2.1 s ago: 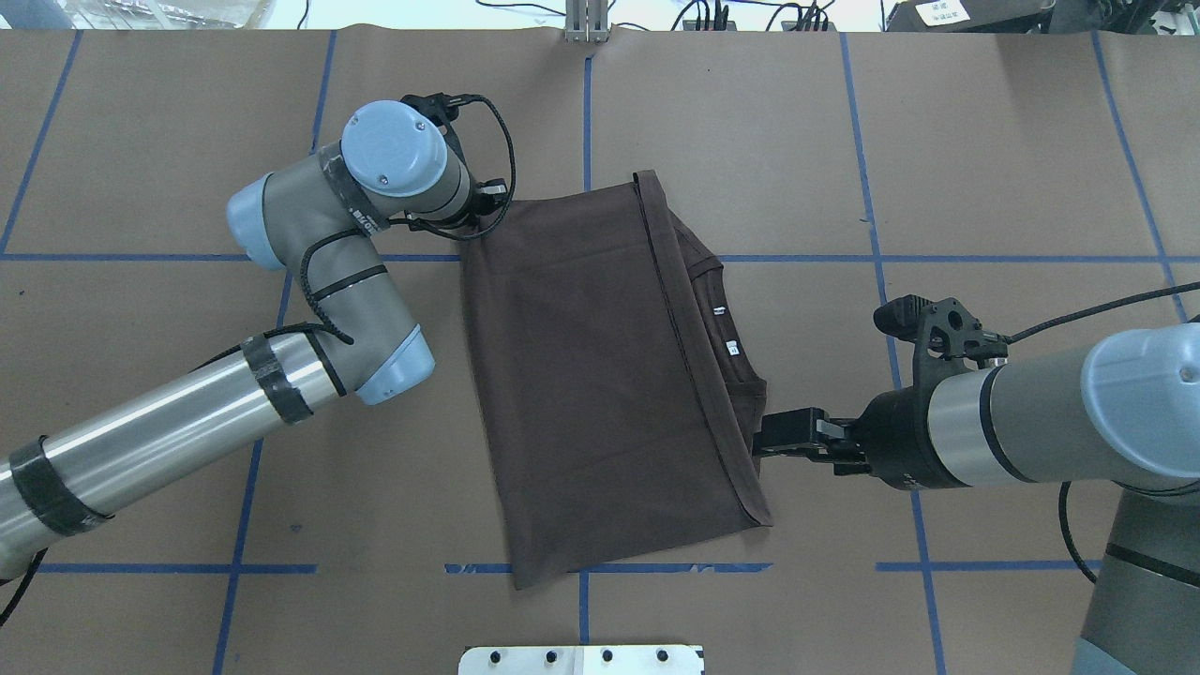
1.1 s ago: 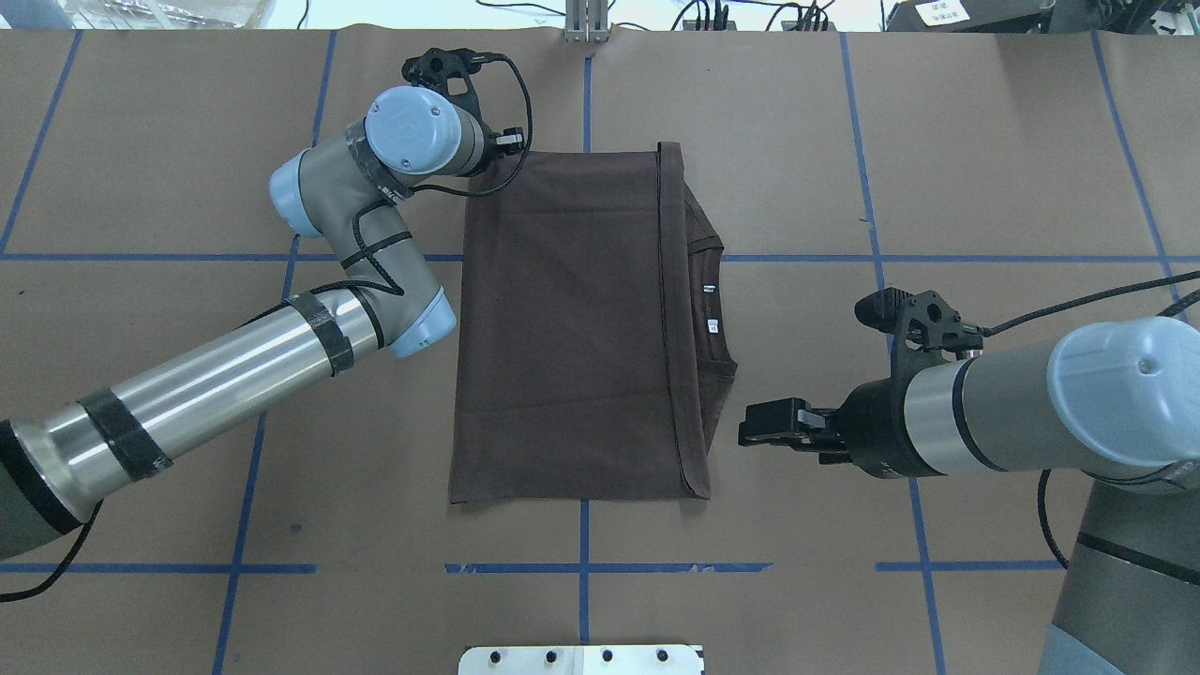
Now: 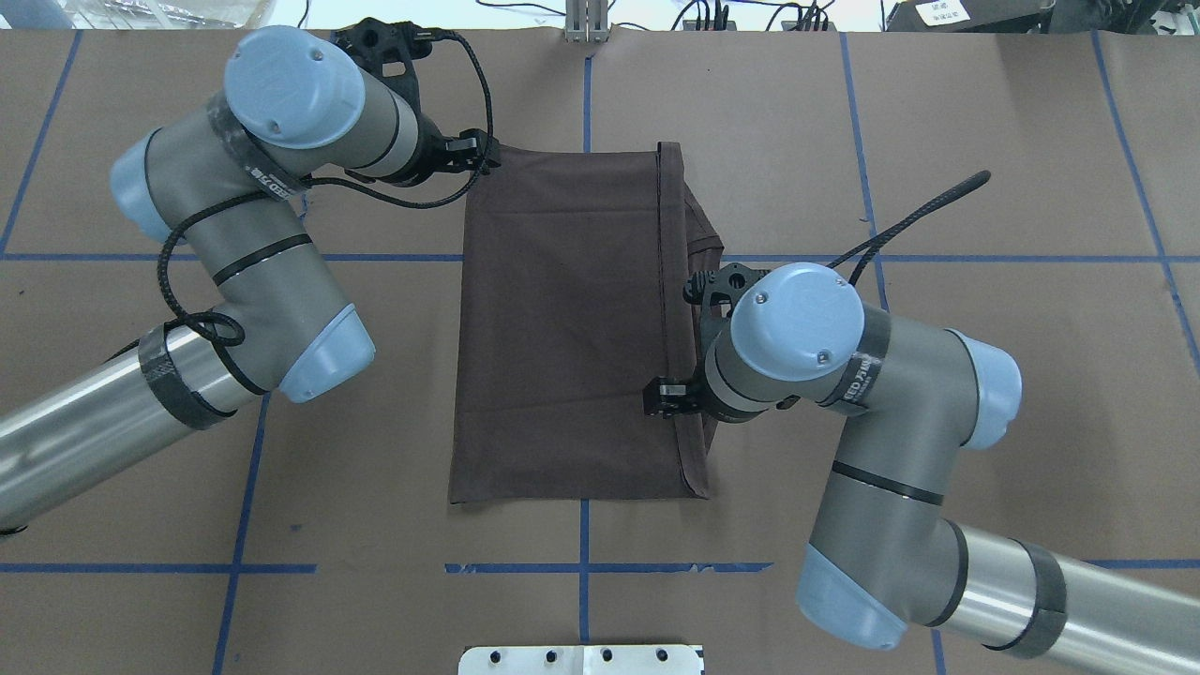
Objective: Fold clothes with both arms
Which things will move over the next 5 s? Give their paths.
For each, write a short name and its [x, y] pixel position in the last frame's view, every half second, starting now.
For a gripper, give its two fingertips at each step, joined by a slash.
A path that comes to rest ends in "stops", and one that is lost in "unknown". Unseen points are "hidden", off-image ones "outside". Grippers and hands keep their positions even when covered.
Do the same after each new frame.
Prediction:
robot's left gripper: [412, 173]/[484, 165] [405, 182]/[481, 174] [402, 186]/[477, 178] stops
robot's right gripper: [670, 411]/[746, 408] [652, 448]/[724, 440] [663, 464]/[734, 455] [672, 460]/[743, 452] [679, 459]/[750, 451] [688, 451]/[758, 442] [709, 444]/[779, 434] [770, 448]/[840, 432] [717, 451]/[787, 431] [689, 476]/[757, 454] [682, 470]/[751, 448]

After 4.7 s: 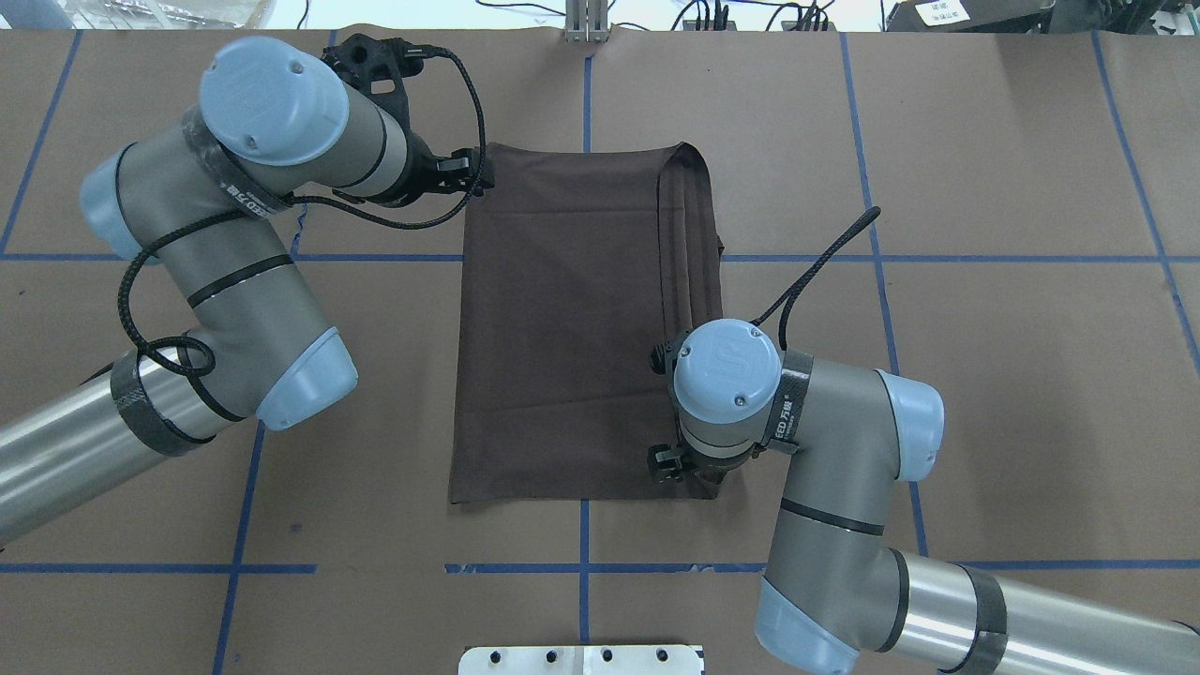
robot's left gripper: [402, 195]/[477, 187] [402, 196]/[476, 188] [402, 196]/[476, 188] [402, 196]/[476, 188] [402, 195]/[477, 187] [402, 195]/[476, 188] [402, 195]/[476, 188] [402, 196]/[476, 188] [405, 199]/[479, 191] [409, 201]/[483, 193] [408, 308]/[480, 292]
robot's right gripper: [682, 474]/[750, 452] [689, 464]/[757, 443] [701, 459]/[769, 439] [738, 444]/[806, 426] [748, 425]/[818, 407] [687, 417]/[756, 398] [682, 436]/[750, 418] [695, 433]/[762, 416] [725, 411]/[794, 396] [749, 370]/[822, 359] [711, 344]/[788, 335]

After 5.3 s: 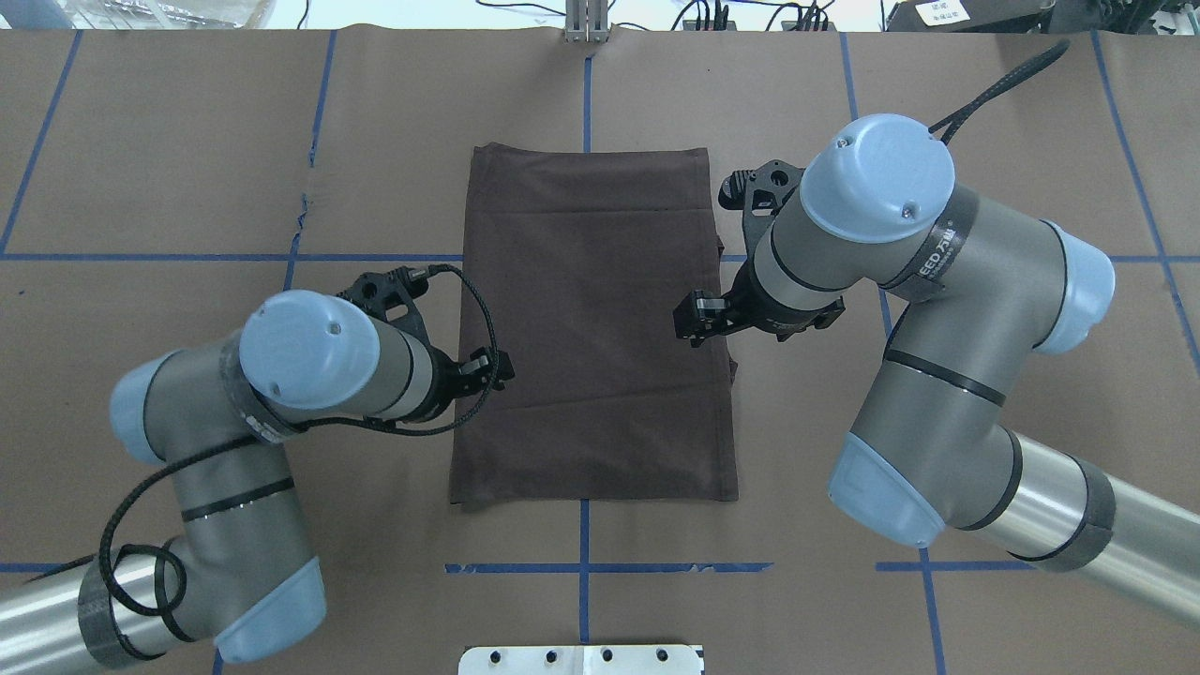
robot's left gripper: [428, 405]/[497, 378] [439, 481]/[505, 451] [440, 497]/[502, 470] [444, 497]/[497, 475] [467, 488]/[477, 484] [475, 486]/[478, 484] stops
robot's right gripper: [697, 340]/[775, 334] [685, 340]/[763, 336] [684, 340]/[762, 336] [685, 341]/[763, 336] [685, 341]/[763, 336] [686, 349]/[765, 352] [663, 408]/[736, 438] [665, 452]/[729, 489] [671, 457]/[732, 495] [675, 458]/[729, 492] [678, 457]/[711, 478]

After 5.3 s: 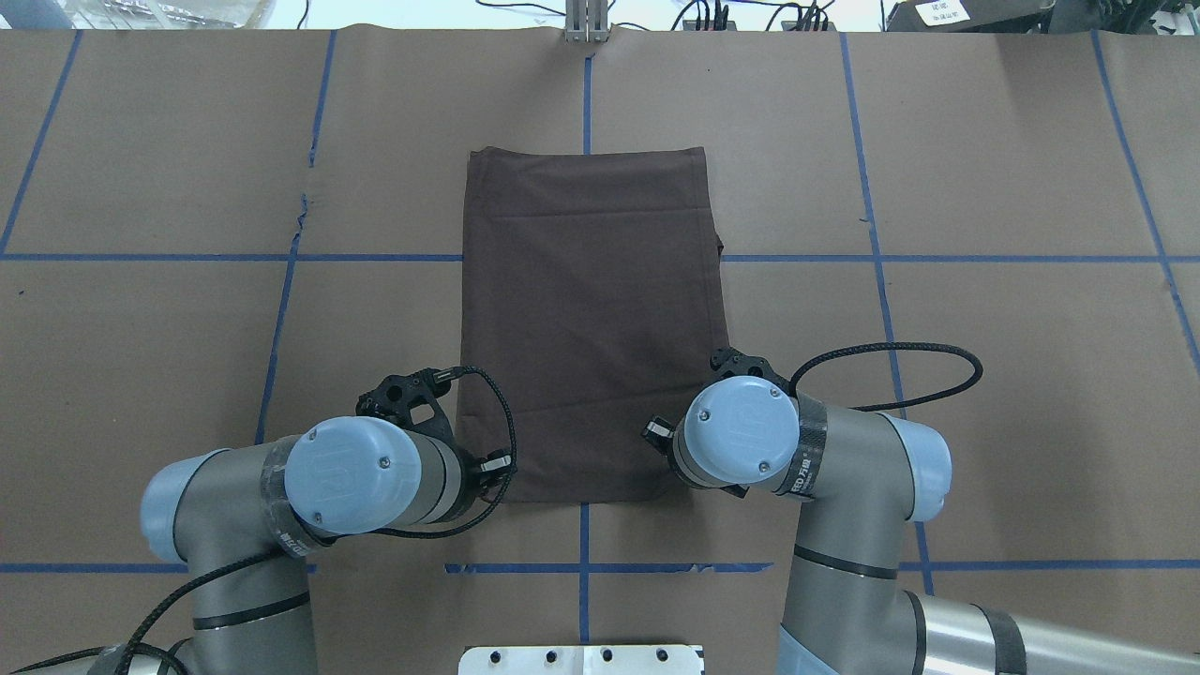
dark brown T-shirt: [593, 330] [587, 334] [578, 364] [569, 401] [568, 365] [572, 334] [571, 326] [570, 313] [573, 295] [578, 283] [578, 283]
robot's left gripper: [480, 485]/[483, 484] [478, 485]/[481, 483] [476, 521]/[479, 520] [469, 564]/[472, 563] [462, 485]/[465, 483] [455, 387]/[458, 386] [446, 343]/[449, 342] [452, 299]/[455, 298] [411, 170]/[432, 161] [357, 139]/[422, 116] [313, 157]/[382, 142]
robot's right gripper: [684, 462]/[689, 465] [677, 459]/[680, 461] [673, 484]/[676, 486] [667, 517]/[670, 519] [660, 425]/[663, 427] [646, 333]/[649, 335] [653, 293]/[656, 295] [641, 267]/[644, 270] [637, 177]/[649, 187] [657, 104]/[711, 138] [674, 113]/[740, 141]

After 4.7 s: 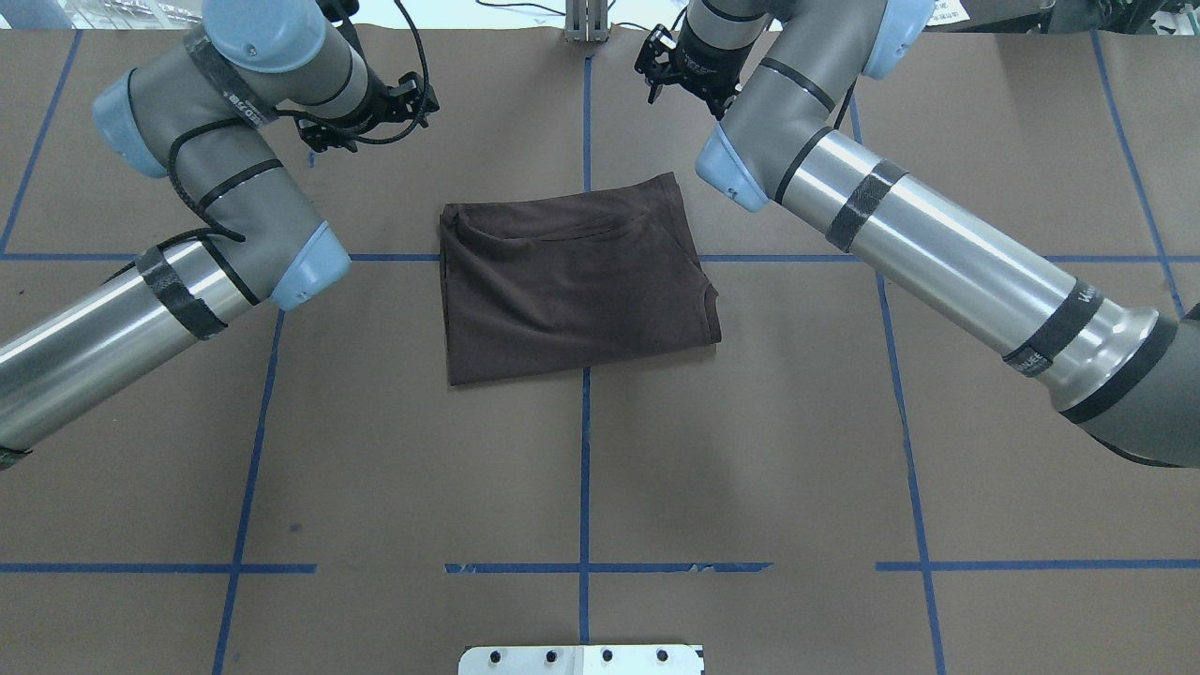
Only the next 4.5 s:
robot's left gripper: [347, 154]/[414, 134] [239, 142]/[311, 135] outside/[11, 108] outside outside outside outside stops
robot's right gripper: [654, 108]/[714, 142] [764, 107]/[838, 124] [1088, 112]/[1163, 114] outside outside outside outside outside stops

